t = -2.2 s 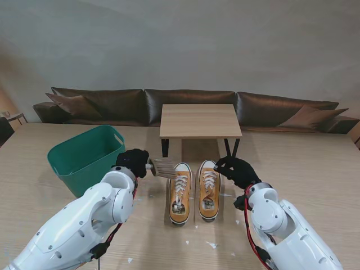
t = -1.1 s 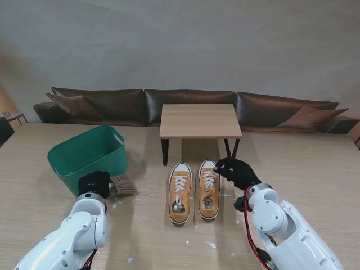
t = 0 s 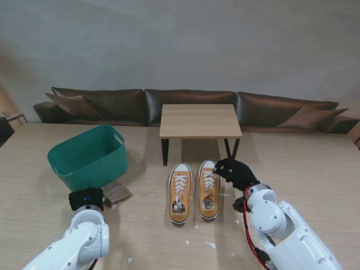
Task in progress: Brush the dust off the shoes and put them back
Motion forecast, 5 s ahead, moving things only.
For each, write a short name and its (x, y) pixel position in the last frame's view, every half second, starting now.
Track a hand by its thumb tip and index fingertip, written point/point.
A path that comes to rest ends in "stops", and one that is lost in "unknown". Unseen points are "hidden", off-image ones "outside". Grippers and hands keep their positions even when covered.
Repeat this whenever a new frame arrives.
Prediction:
orange canvas sneaker: (180, 194) (180, 194) (180, 194) (180, 194) (180, 194) (180, 194) (180, 194) (180, 194) (179, 194) (179, 188) (179, 182)
left robot hand: (103, 203)/(100, 194) (104, 206)/(100, 195) (106, 209)/(102, 194) (142, 193)/(137, 180) (165, 201)/(170, 189) (167, 209)/(179, 204) (163, 213)/(176, 212) (166, 212)/(173, 210) (163, 210)/(168, 206) (163, 199)/(169, 191) (165, 190)/(171, 179)
right robot hand: (213, 170)/(215, 165) (213, 170)/(215, 166) (211, 172)/(214, 167) (211, 172)/(213, 168) (211, 172)/(213, 168) (211, 172)/(213, 168) (211, 172)/(213, 168) (210, 172)/(213, 168) (210, 173)/(212, 169) (208, 172)/(211, 166) (202, 178)/(202, 162)

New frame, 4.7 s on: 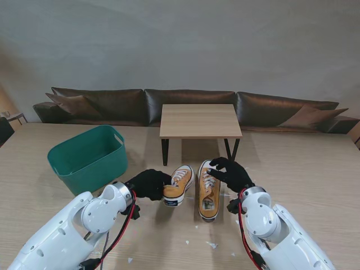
orange canvas sneaker: (179, 186) (179, 180) (178, 175) (179, 174) (179, 176) (175, 184) (170, 201) (162, 198) (160, 191) (159, 196) (157, 200)
left robot hand: (164, 194)/(170, 184) (165, 187)/(172, 174) (167, 182)/(175, 166) (167, 182)/(176, 164) (168, 182)/(177, 161) (165, 182)/(172, 159) (158, 169)/(165, 159) (139, 177)/(142, 165) (137, 192)/(137, 181) (136, 194)/(134, 185) (135, 196)/(132, 188)
right robot hand: (208, 171)/(210, 164) (197, 183)/(196, 160) (187, 192)/(184, 157) (179, 194)/(181, 157) (173, 196)/(177, 165) (169, 191)/(175, 172) (160, 198)/(170, 180) (152, 188)/(164, 175) (151, 177)/(165, 168) (152, 182)/(164, 172) (153, 186)/(163, 176)

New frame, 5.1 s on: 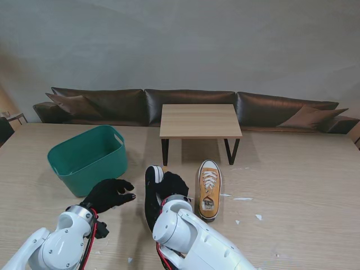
left robot hand: (135, 197)/(133, 188) (137, 196)/(135, 191) (139, 197)/(137, 192) (140, 197)/(138, 192) (141, 196)/(138, 192) (143, 194)/(141, 189) (150, 191)/(147, 184) (151, 190)/(149, 184) (152, 189)/(149, 183) stops
right robot hand: (152, 186)/(163, 176) (150, 186)/(163, 173) (152, 185)/(165, 170) (154, 182)/(167, 166) (155, 179)/(168, 162) (161, 168)/(175, 152) (179, 172)/(182, 161) (203, 191)/(203, 181) (212, 208)/(211, 197) (211, 219)/(209, 204) (210, 221)/(210, 207)

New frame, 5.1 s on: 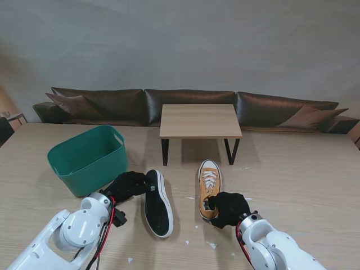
orange canvas sneaker: (209, 190) (209, 191) (208, 194) (200, 187) (197, 173) (192, 166) (190, 161) (192, 159) (191, 163) (189, 163) (184, 158)
left robot hand: (154, 188)/(150, 182) (154, 186)/(153, 181) (154, 185)/(153, 179) (158, 186)/(157, 175) (169, 186)/(173, 163) (181, 182)/(179, 157) (190, 178)/(184, 153) (196, 175)/(187, 152) (197, 172)/(187, 149) (195, 166)/(183, 144) (191, 156)/(176, 139)
right robot hand: (210, 222)/(210, 207) (209, 222)/(207, 207) (202, 221)/(201, 203) (193, 203)/(196, 183) (186, 174)/(199, 159) (183, 164)/(196, 150) (181, 155)/(195, 142) (183, 147)/(197, 137) (186, 136)/(195, 132) (196, 129)/(203, 124) (202, 149)/(207, 135)

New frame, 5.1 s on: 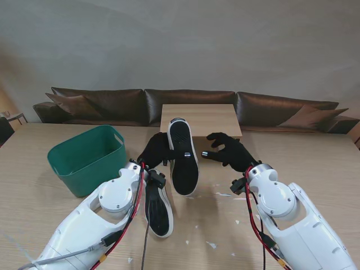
orange canvas sneaker: (183, 157) (188, 159) (192, 162) (195, 164) (194, 165) (196, 175) (198, 185) (198, 192) (198, 193) (199, 192) (200, 191)
left robot hand: (190, 155)/(174, 138) (193, 154)/(178, 139) (196, 154)/(182, 141) (197, 153)/(184, 141) (190, 151)/(180, 140) (181, 157)/(174, 144) (171, 163)/(168, 148) (165, 168)/(164, 152) (165, 170)/(164, 156) stops
right robot hand: (202, 154)/(207, 137) (199, 160)/(205, 145) (195, 167)/(203, 154) (192, 172)/(201, 160) (191, 173)/(201, 161) (193, 181)/(202, 169) (194, 189)/(204, 177) (194, 196)/(204, 184) (192, 196)/(204, 185) (193, 194)/(206, 184) (195, 192)/(209, 182)

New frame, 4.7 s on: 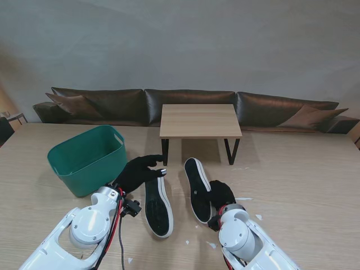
left robot hand: (166, 172)/(164, 158) (166, 172)/(164, 159) (166, 173)/(165, 159) (166, 173)/(165, 160) (166, 173)/(165, 160) (166, 174)/(165, 161) (167, 174)/(166, 162) (167, 175)/(166, 162) (167, 175)/(167, 163) (162, 179)/(160, 166) (138, 197)/(133, 182)
right robot hand: (195, 192)/(207, 183) (196, 191)/(210, 181) (197, 191)/(210, 179) (197, 188)/(210, 178) (198, 185)/(210, 174) (199, 182)/(210, 170) (200, 177)/(210, 166) (203, 172)/(208, 161) (205, 167)/(207, 156) (206, 174)/(207, 162) (207, 174)/(208, 164)

